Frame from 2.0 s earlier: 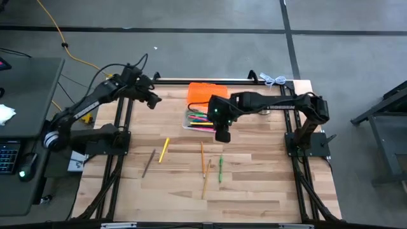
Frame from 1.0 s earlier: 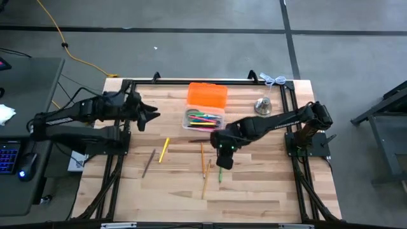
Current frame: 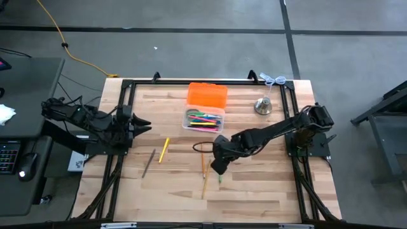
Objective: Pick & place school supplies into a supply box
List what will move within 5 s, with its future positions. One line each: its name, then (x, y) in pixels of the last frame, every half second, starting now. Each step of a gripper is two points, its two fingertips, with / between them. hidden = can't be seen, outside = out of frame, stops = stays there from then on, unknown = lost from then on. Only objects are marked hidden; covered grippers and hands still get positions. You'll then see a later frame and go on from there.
green pen: (221, 169) (221, 169) (221, 169) (221, 169) (221, 169) (221, 169) (221, 169) (222, 168) (224, 164) (226, 160) (225, 159)
robot's left gripper: (151, 122)/(152, 127) (147, 124)/(147, 129) (150, 132)/(149, 137) stops
robot's right gripper: (219, 161)/(221, 158) (214, 159)/(217, 157) (208, 164)/(211, 161) (218, 168)/(221, 166) (218, 165)/(221, 163) (219, 165)/(223, 164) (218, 164)/(222, 163) (220, 163)/(221, 163) (220, 163)/(220, 163) (227, 160)/(227, 160) (230, 144)/(230, 144)

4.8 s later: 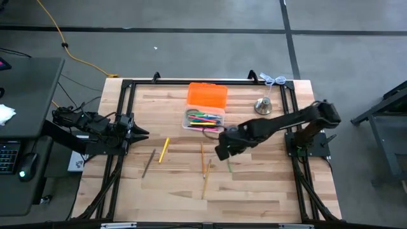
green pen: (228, 158) (222, 160) (218, 161) (218, 161) (218, 161) (218, 161) (218, 161) (218, 161) (219, 160) (219, 160) (225, 160)
robot's right gripper: (229, 153)/(229, 152) (230, 138)/(230, 138) (213, 162)/(214, 161) (214, 165)/(219, 162) (215, 162)/(220, 159) (217, 165)/(222, 162) (216, 161)/(221, 159) (213, 160)/(218, 158) (217, 161)/(223, 158) (222, 161)/(228, 158) (230, 160)/(236, 157)

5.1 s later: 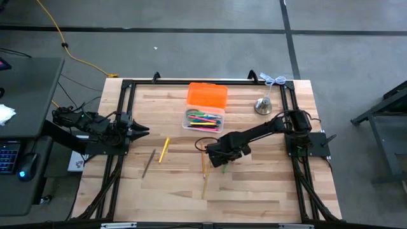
green pen: (226, 160) (228, 161) (231, 161) (232, 158) (233, 146) (224, 135) (218, 142) (226, 155) (229, 156) (219, 136) (209, 124)
robot's right gripper: (230, 160)/(235, 157) (229, 160)/(234, 159) (232, 157)/(233, 157) (236, 155)/(236, 155) (236, 146)/(236, 146) (221, 131)/(221, 131) (216, 140)/(216, 140) (228, 157)/(228, 156) (234, 163)/(234, 163) (214, 126)/(214, 125) (205, 125)/(205, 125)

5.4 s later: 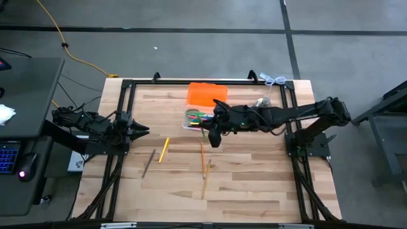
green pen: (202, 126) (204, 116) (205, 110) (205, 115) (205, 118) (206, 121) (206, 122) (206, 124) (206, 125) hidden hidden
robot's right gripper: (199, 124)/(199, 124) (202, 107)/(202, 107) (201, 107)/(201, 107) (200, 112)/(200, 111) (204, 116)/(204, 116) (205, 119)/(205, 119) (205, 121)/(206, 121) (205, 122)/(205, 119) (197, 113)/(198, 109) (196, 126)/(197, 121) (197, 138)/(198, 133)

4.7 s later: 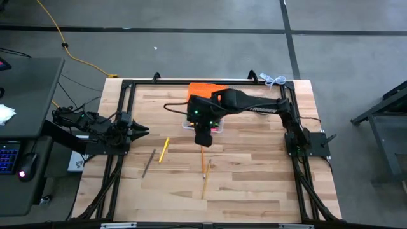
robot's right gripper: (197, 134)/(198, 128) (197, 140)/(199, 135) (199, 147)/(203, 143) (191, 152)/(196, 150) (197, 149)/(201, 147) (201, 154)/(205, 152) (200, 151)/(205, 149) (200, 149)/(203, 147) (196, 150)/(199, 148) (193, 151)/(198, 148) (195, 151)/(202, 147)

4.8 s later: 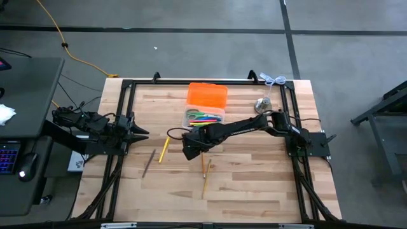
orange pencil: (203, 160) (203, 160) (203, 160) (203, 160) (203, 160) (205, 159) (199, 158) (189, 159) (183, 149) (183, 141) (180, 139)
yellow pencil: (206, 179) (206, 179) (206, 179) (206, 179) (210, 179) (230, 175) (243, 175) (251, 175) stops
robot's right gripper: (195, 151)/(202, 147) (195, 152)/(202, 147) (196, 152)/(204, 148) (197, 155)/(204, 152) (201, 153)/(203, 153) (201, 151)/(201, 150) (195, 150)/(195, 150) (181, 151)/(181, 151) (176, 143)/(176, 142) (175, 131)/(175, 131) (175, 132)/(175, 132)

